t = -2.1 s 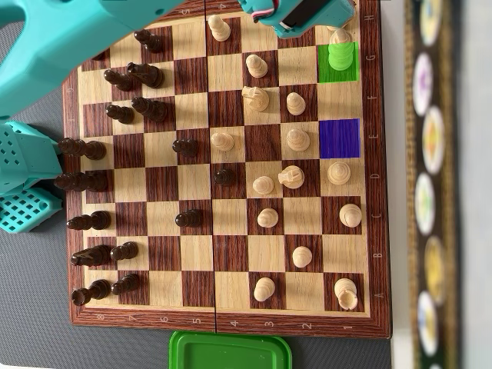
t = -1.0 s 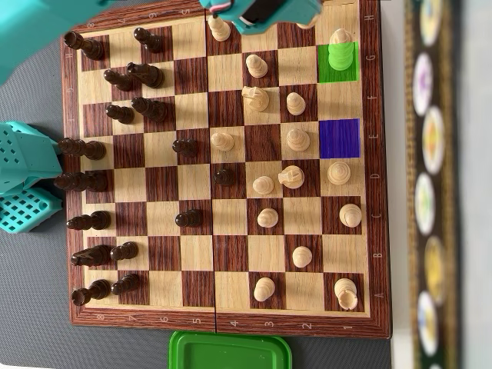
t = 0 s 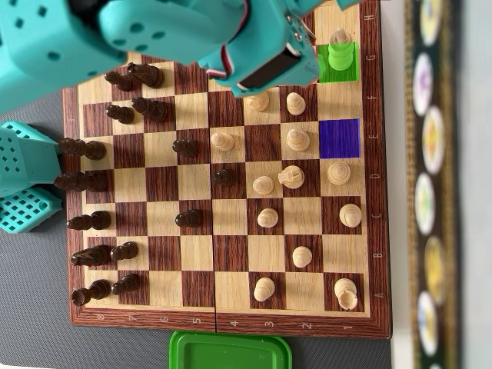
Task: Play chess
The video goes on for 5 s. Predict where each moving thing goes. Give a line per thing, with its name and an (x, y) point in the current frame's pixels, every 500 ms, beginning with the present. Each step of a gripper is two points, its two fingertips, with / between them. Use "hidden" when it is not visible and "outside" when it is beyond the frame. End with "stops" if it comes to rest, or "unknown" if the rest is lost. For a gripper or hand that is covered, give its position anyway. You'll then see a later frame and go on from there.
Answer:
white rook: hidden (321, 83) (336, 92) (338, 93) (340, 94) (341, 95) (341, 95) hidden (341, 95) stops
teal robot gripper: (316, 68)/(311, 50) (329, 90)/(325, 74) (342, 99)/(339, 82) (345, 101)/(343, 84) (348, 103)/(347, 85) (350, 104)/(348, 84) (352, 105)/(347, 81) (359, 108)/(352, 80) (359, 129)/(351, 95) (348, 139)/(341, 105) (335, 145)/(328, 111)

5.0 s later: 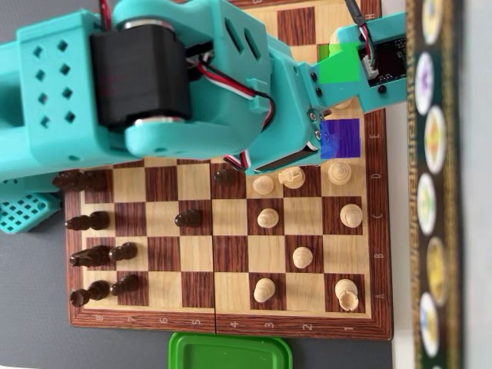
teal robot gripper: (335, 145)/(328, 111) (319, 145)/(312, 108) (283, 166)/(272, 130) (241, 197)/(233, 161) outside outside outside outside outside outside outside

